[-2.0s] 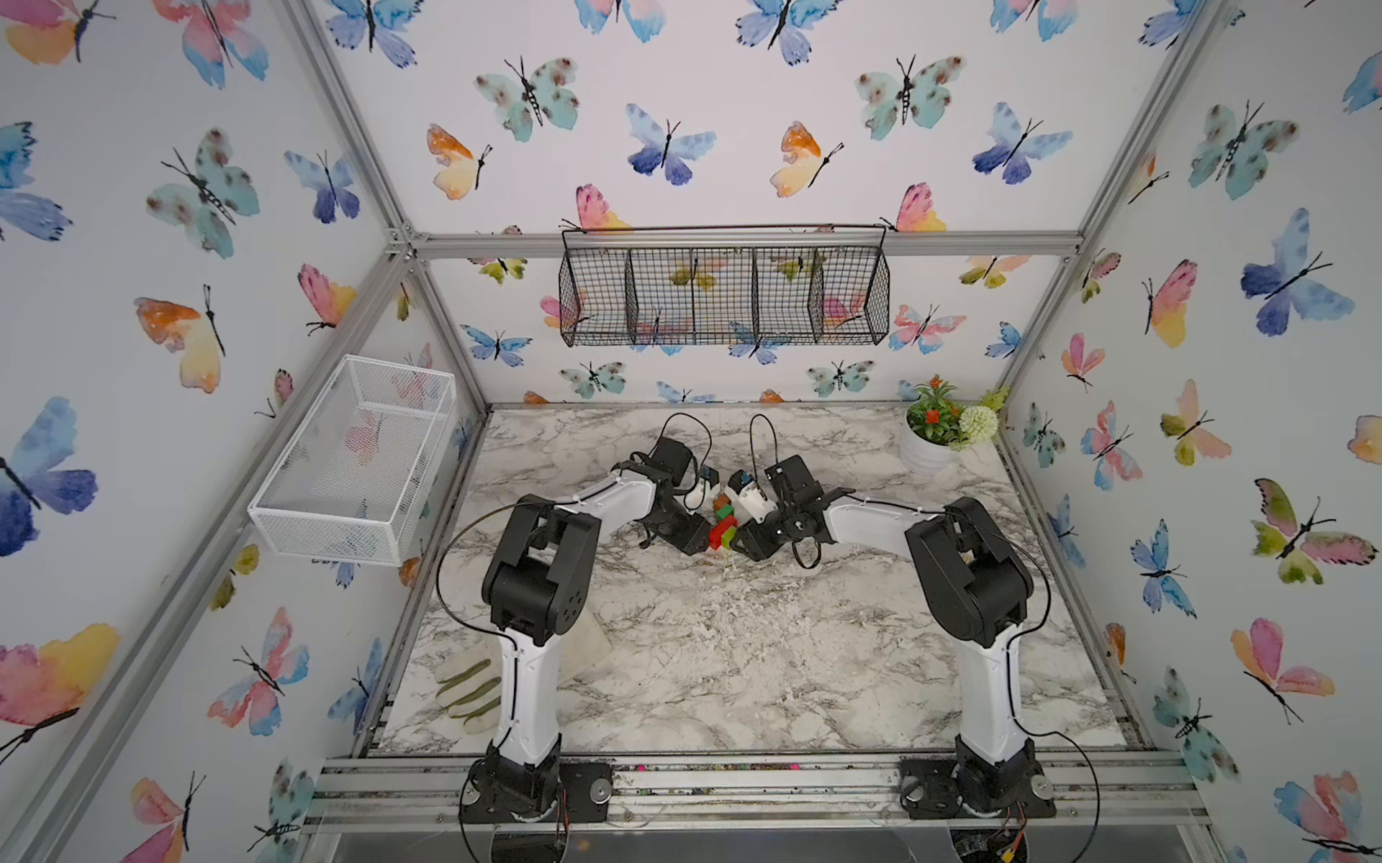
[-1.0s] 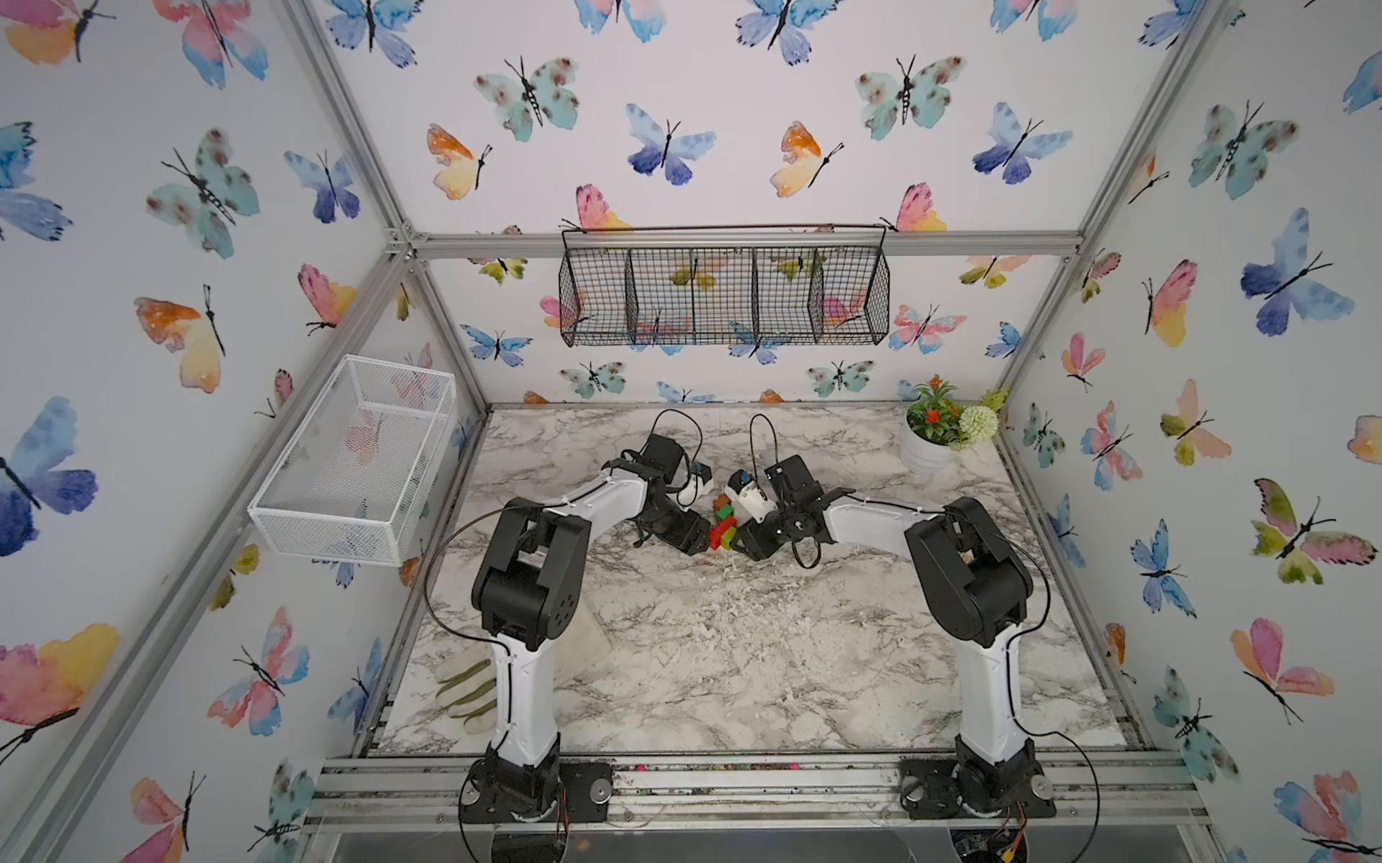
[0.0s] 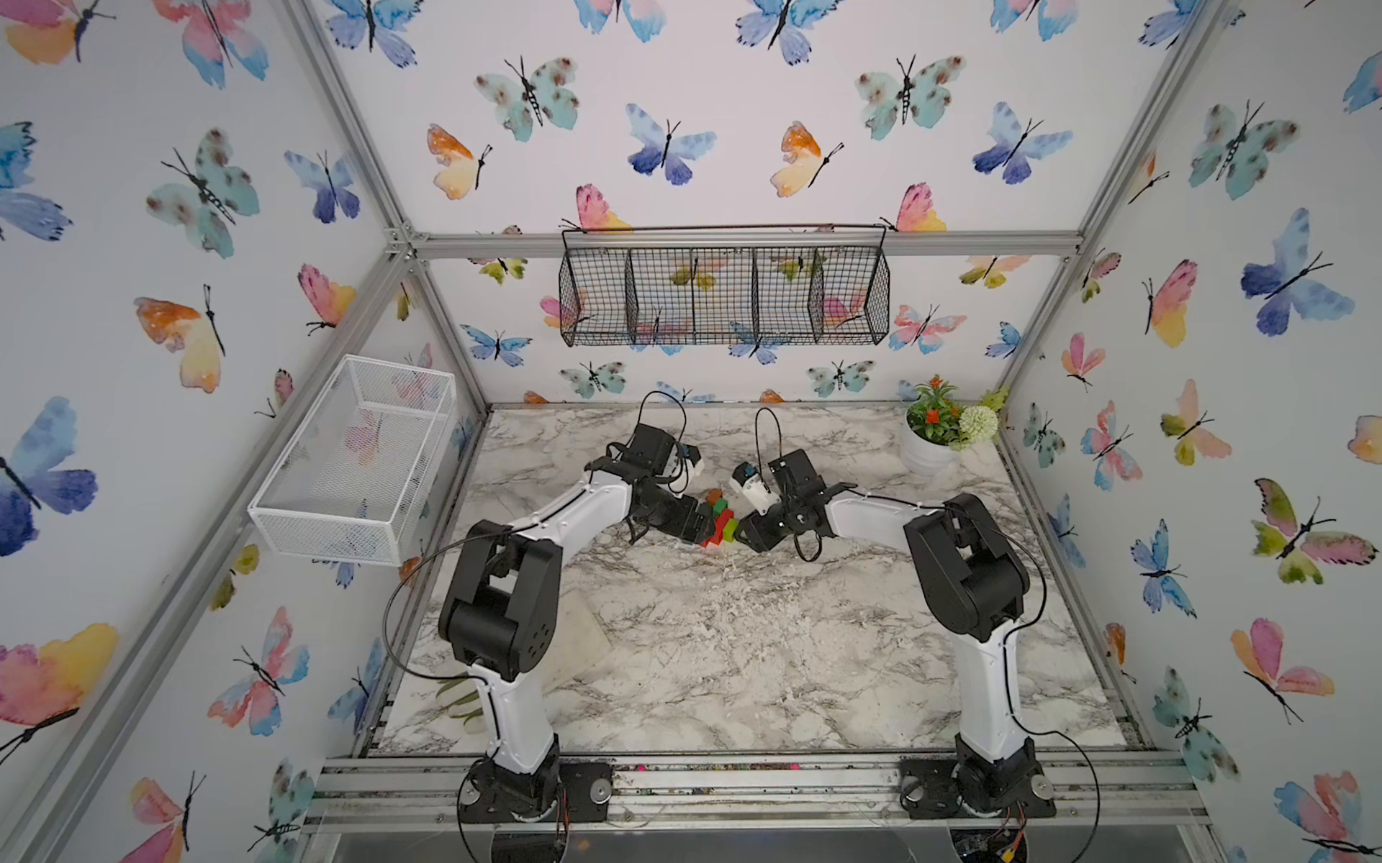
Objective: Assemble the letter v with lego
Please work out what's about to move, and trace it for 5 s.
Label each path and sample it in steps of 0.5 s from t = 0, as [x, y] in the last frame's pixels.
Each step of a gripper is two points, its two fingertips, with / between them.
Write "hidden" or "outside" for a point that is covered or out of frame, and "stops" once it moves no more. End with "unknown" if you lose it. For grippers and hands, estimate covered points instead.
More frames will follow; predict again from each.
robot's left gripper: [674, 518]/[713, 531] [664, 530]/[701, 511] [657, 529]/[687, 509] [661, 531]/[687, 514] [670, 532]/[692, 519] [670, 533]/[692, 520] [664, 523]/[703, 513] [678, 526]/[720, 535] [679, 534]/[716, 547] stops

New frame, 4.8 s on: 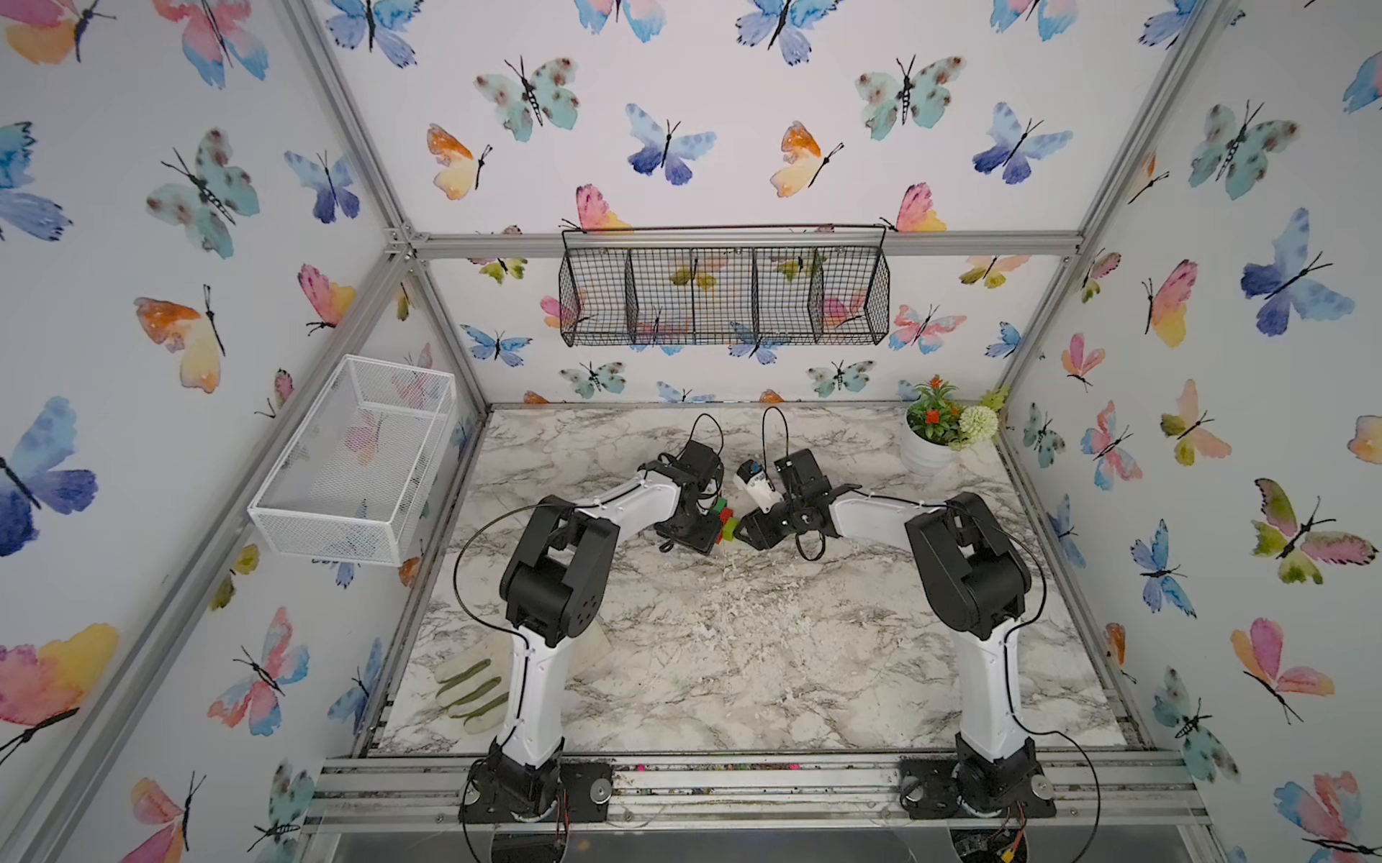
robot's left gripper: [685, 535]/[711, 547] [687, 535]/[712, 546] [687, 535]/[711, 546] [687, 536]/[711, 545] [687, 537]/[709, 545] [688, 537]/[708, 544] [686, 536]/[710, 544] [681, 525]/[719, 536] [634, 520]/[683, 517] [588, 539]/[635, 518] [579, 544]/[625, 520]

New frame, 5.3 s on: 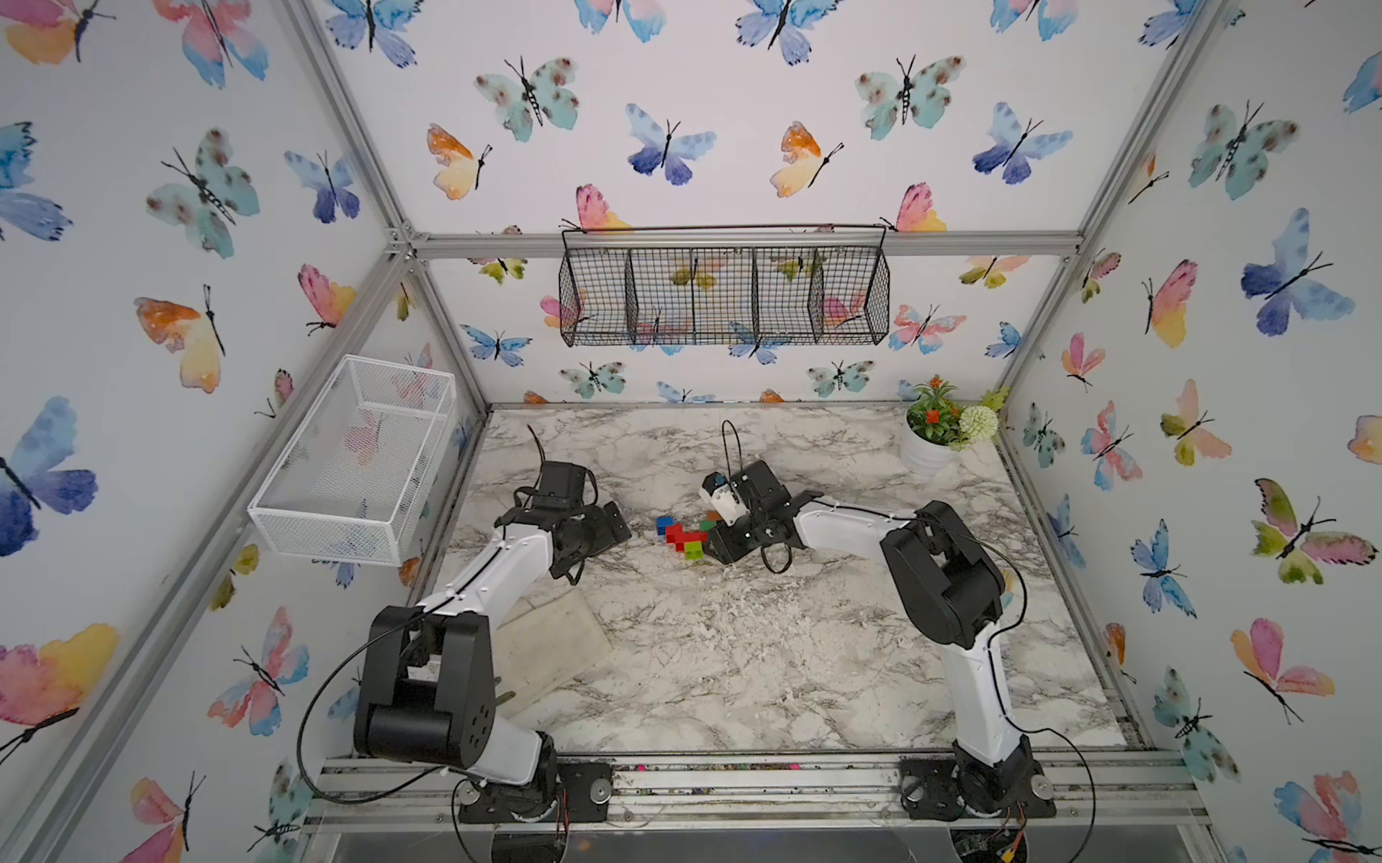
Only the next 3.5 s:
robot's left gripper: [575, 555]/[621, 529] [559, 544]/[607, 518] [510, 580]/[565, 563] [519, 564]/[572, 554] [529, 533]/[583, 529] [529, 534]/[583, 530] [521, 519]/[579, 515] [537, 533]/[591, 533]
robot's right gripper: [701, 548]/[719, 538] [728, 551]/[761, 534] [878, 521]/[935, 521] [910, 551]/[967, 556] [902, 519]/[954, 518] [897, 522]/[948, 519] [907, 511]/[961, 509] [893, 524]/[944, 519]

